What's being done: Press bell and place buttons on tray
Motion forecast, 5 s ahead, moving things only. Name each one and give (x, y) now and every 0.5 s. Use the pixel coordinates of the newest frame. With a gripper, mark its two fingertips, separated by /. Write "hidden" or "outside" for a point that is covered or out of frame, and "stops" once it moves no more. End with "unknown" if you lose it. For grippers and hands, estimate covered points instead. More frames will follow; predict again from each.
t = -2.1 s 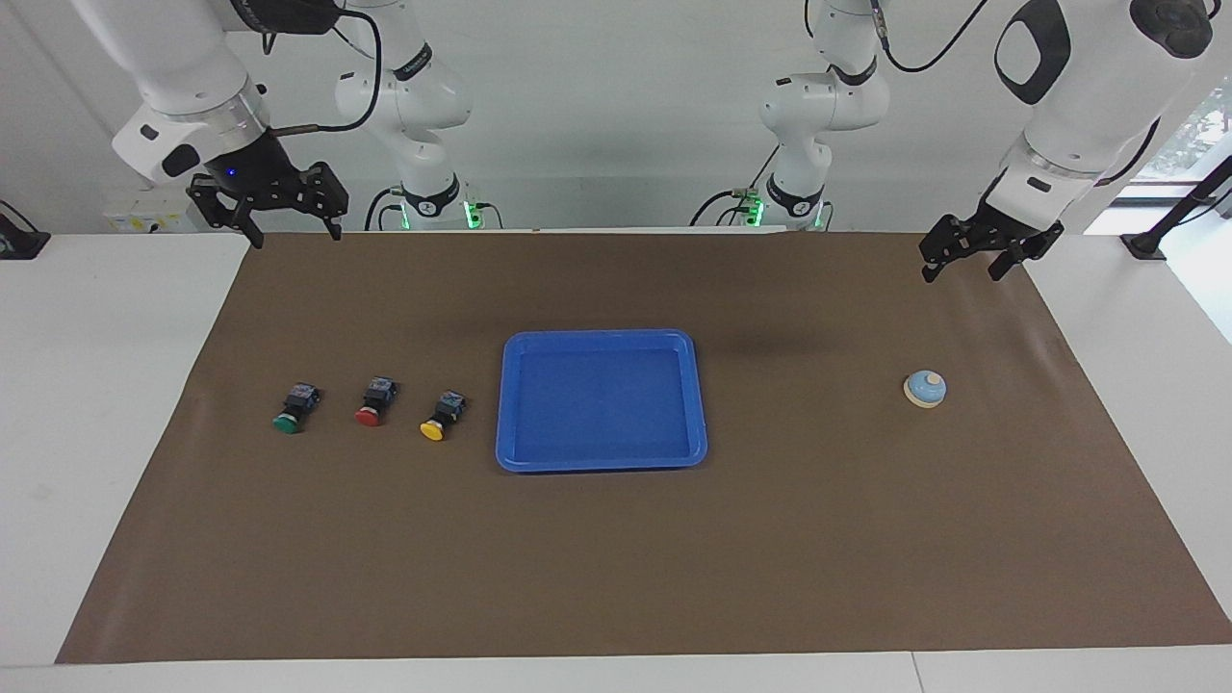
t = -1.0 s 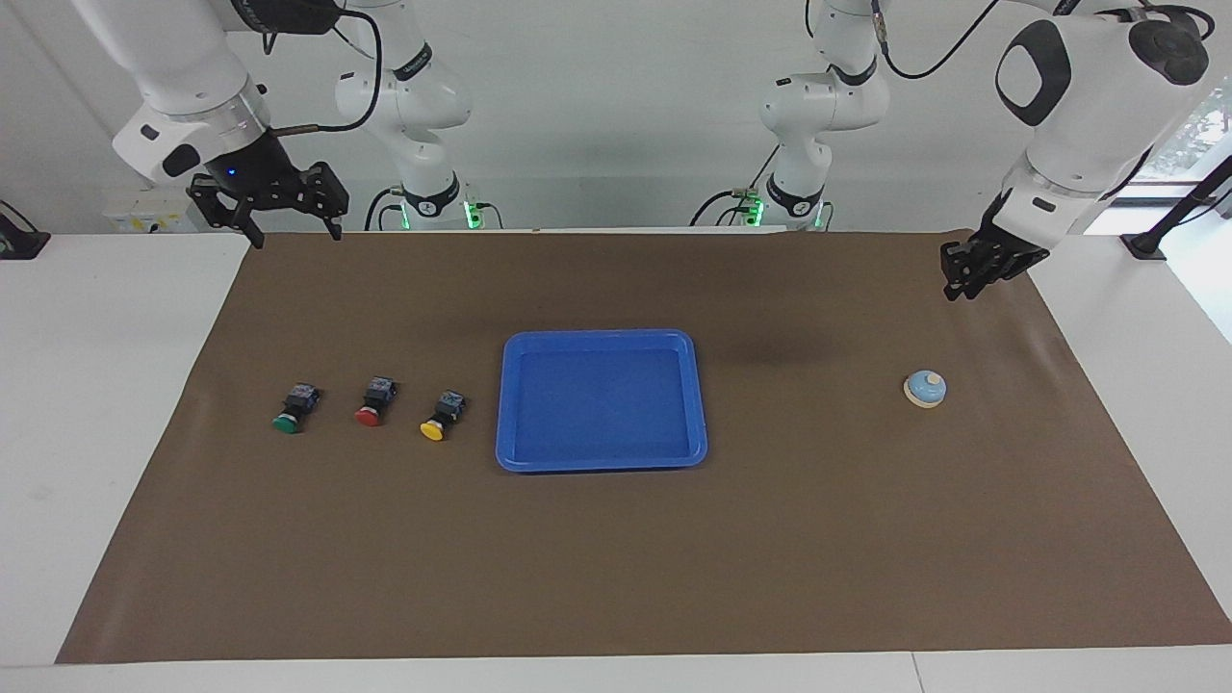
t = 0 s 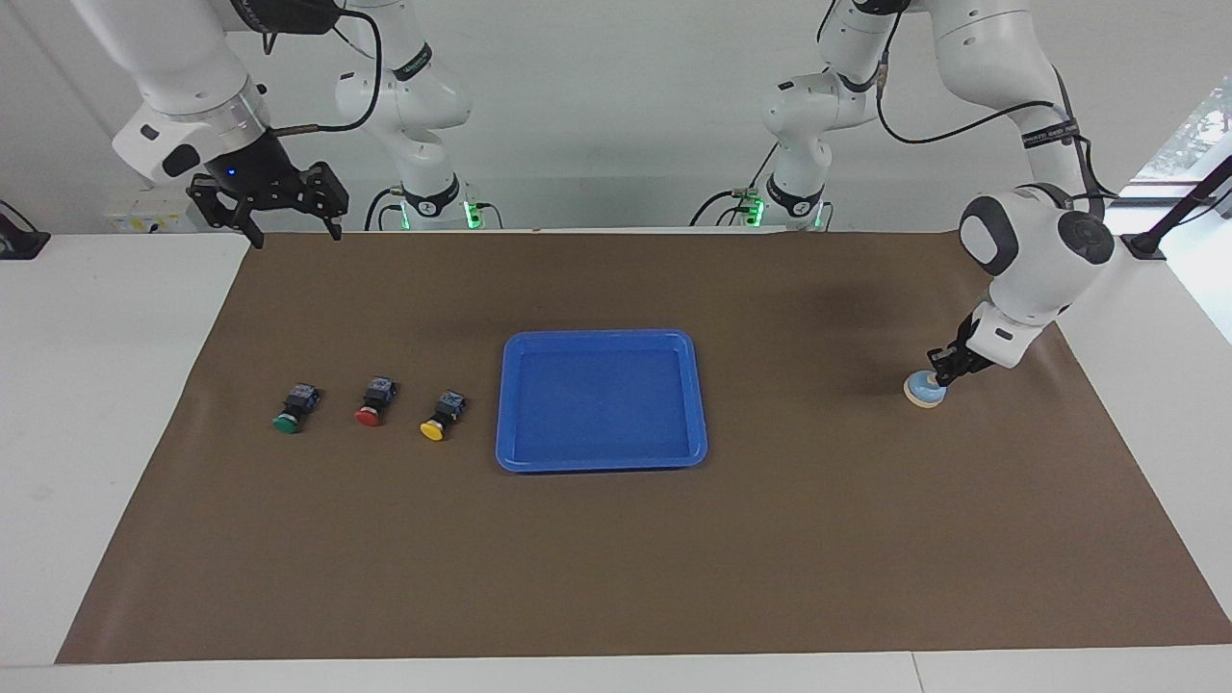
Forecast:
yellow push button: (443, 414) (443, 414) (443, 414) (443, 414) (443, 414) (443, 414) (443, 414) (443, 414) (441, 413) (451, 409) (519, 393)
robot's left gripper: (946, 380)/(947, 380) (951, 374)/(958, 373) (925, 290)/(981, 286) (916, 258)/(975, 254) (921, 268)/(980, 264) stops
robot's right gripper: (262, 241)/(335, 234) (262, 241)/(335, 234) (262, 241)/(335, 234) (262, 241)/(335, 234) (258, 241)/(330, 234) (366, 296)/(429, 294) (407, 384)/(461, 387) (420, 415)/(470, 418) (435, 422)/(459, 424) (434, 411)/(458, 413) (517, 395)/(541, 395)

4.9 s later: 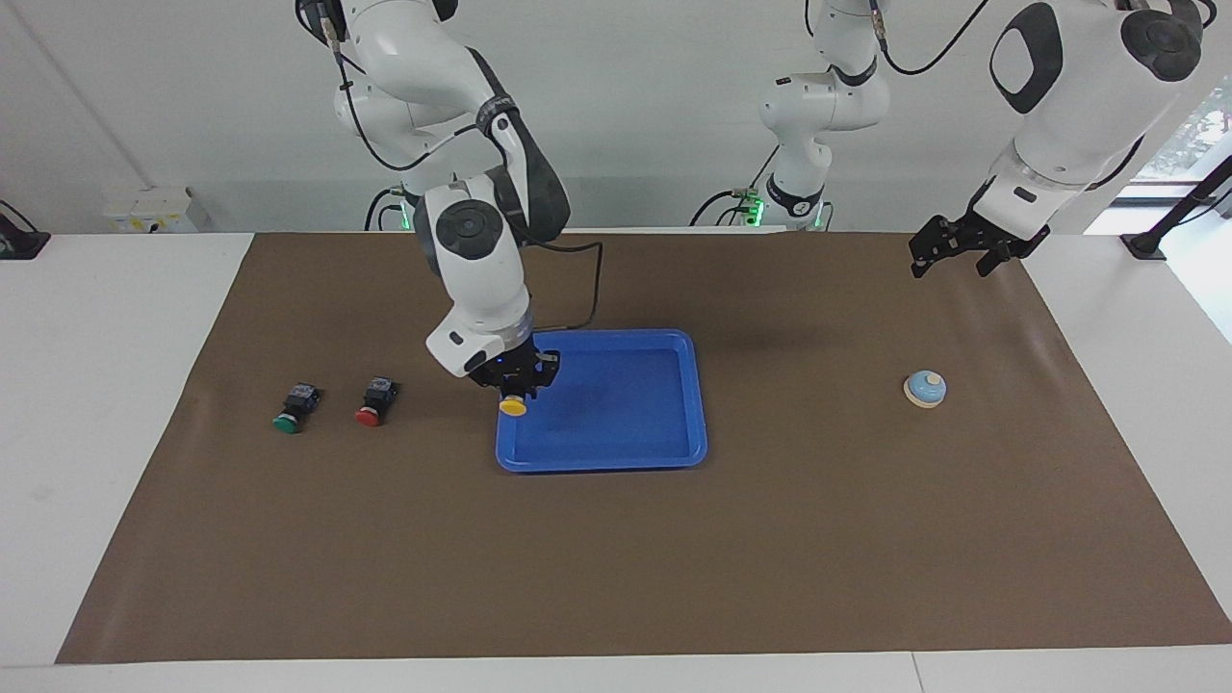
yellow push button: (516, 391) (541, 404) stops
red push button: (375, 400) (375, 400) (375, 400) (375, 400) (375, 400) (375, 400) (379, 400) (403, 398) (498, 386) (612, 384) (612, 403)
robot's right gripper: (507, 395)/(531, 395) (532, 410)/(555, 410) (534, 408)/(561, 408) (493, 392)/(546, 399) (379, 397)/(433, 404) (354, 398)/(404, 406) (362, 401)/(399, 407) (380, 401)/(402, 403) (494, 384)/(519, 388) (607, 389)/(630, 393) (602, 410)/(624, 414)

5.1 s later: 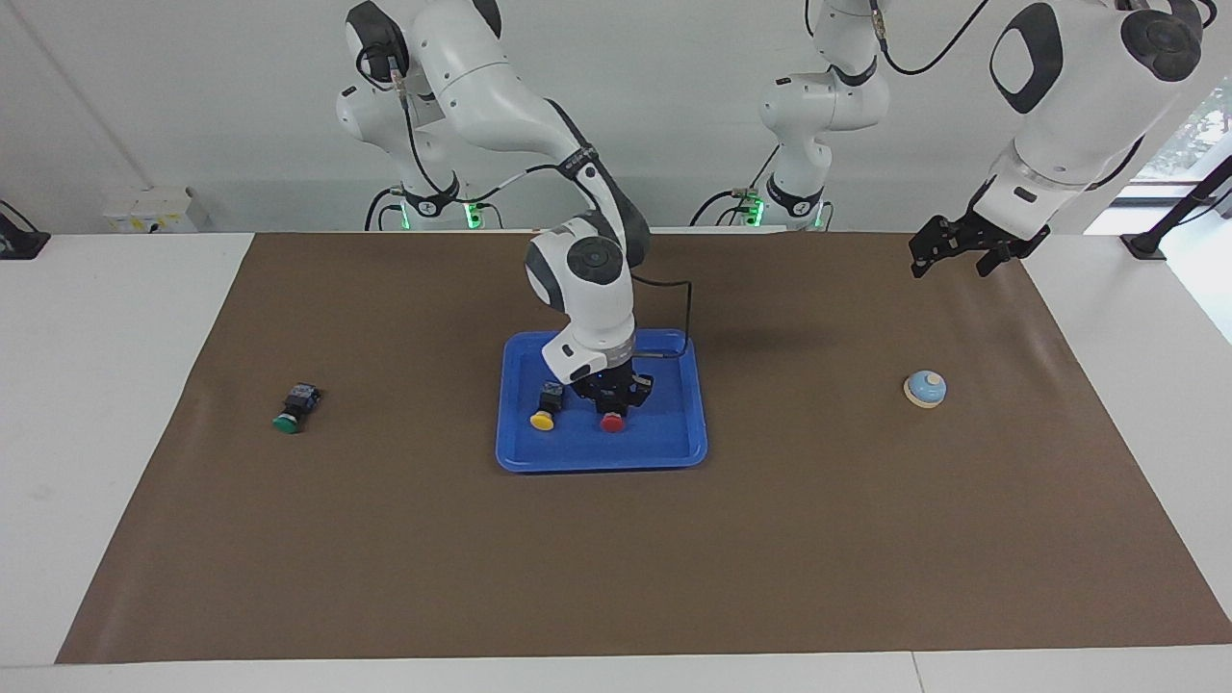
green push button: (296, 408) (296, 408) (296, 408) (296, 408) (296, 408) (298, 409) (306, 409) (434, 391) (578, 376) (635, 398) (660, 398)
robot's right gripper: (601, 410)/(623, 413) (570, 400)/(617, 412) (419, 382)/(476, 392) (294, 387)/(351, 392) (274, 393)/(326, 399) (281, 404)/(324, 409) (296, 405)/(318, 408) (394, 394)/(418, 396) (583, 365)/(606, 368) (624, 396)/(646, 399) (652, 395)/(674, 396)

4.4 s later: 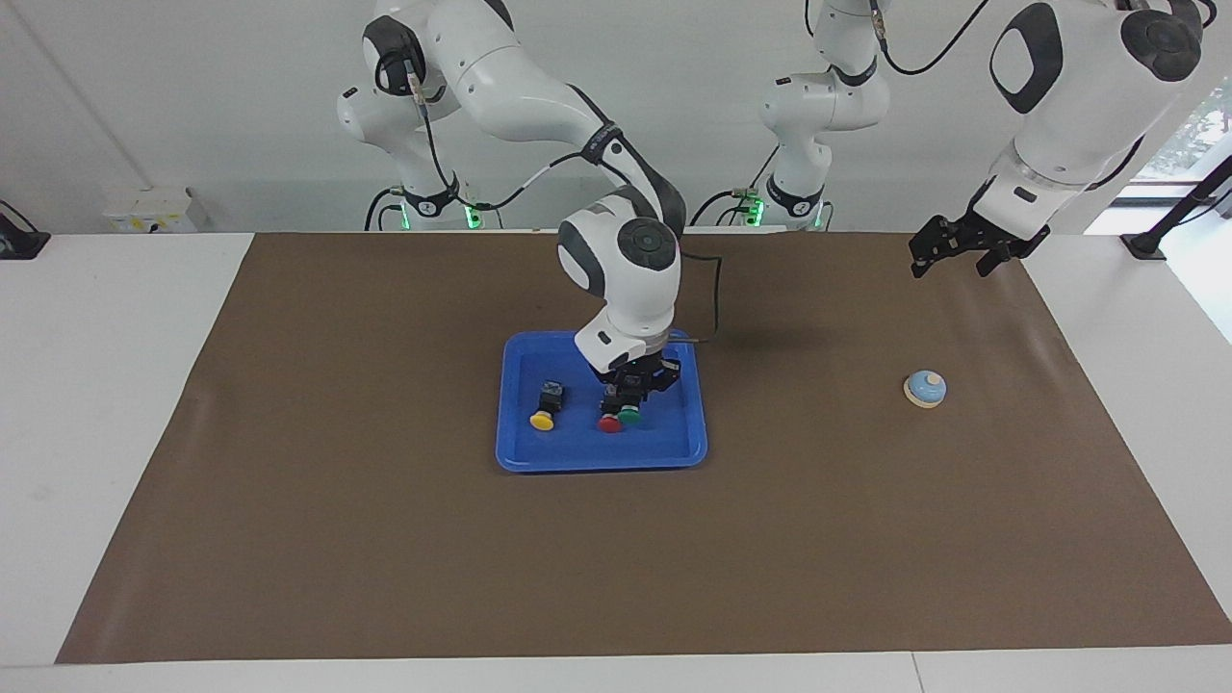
green push button: (631, 398) (656, 398) (673, 398) stops
robot's left gripper: (921, 271)/(982, 268) (921, 271)/(982, 268) (921, 271)/(982, 268) (921, 271)/(982, 268) (921, 271)/(982, 268) (921, 271)/(982, 268) (942, 280)/(974, 278) (954, 311)/(954, 311) (956, 359)/(956, 358) (942, 372)/(943, 372) (943, 379)/(943, 379)
robot's right gripper: (620, 394)/(642, 397) (648, 396)/(670, 398) (642, 387)/(687, 392) (528, 386)/(586, 396) (364, 354)/(431, 351) (285, 250)/(357, 247) (276, 216)/(348, 214) (273, 229)/(344, 227) stops

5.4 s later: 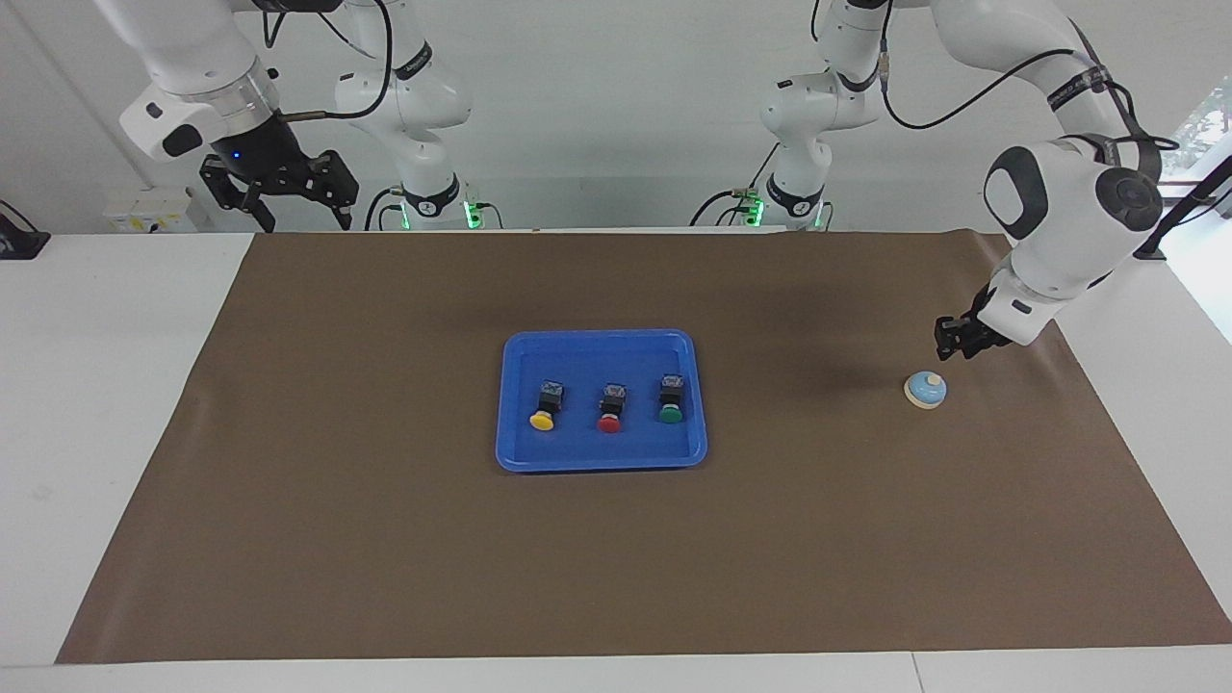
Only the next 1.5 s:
robot's left gripper: (947, 353)/(969, 351) (930, 277)/(991, 275) (927, 278)/(988, 276) (930, 289)/(991, 287)

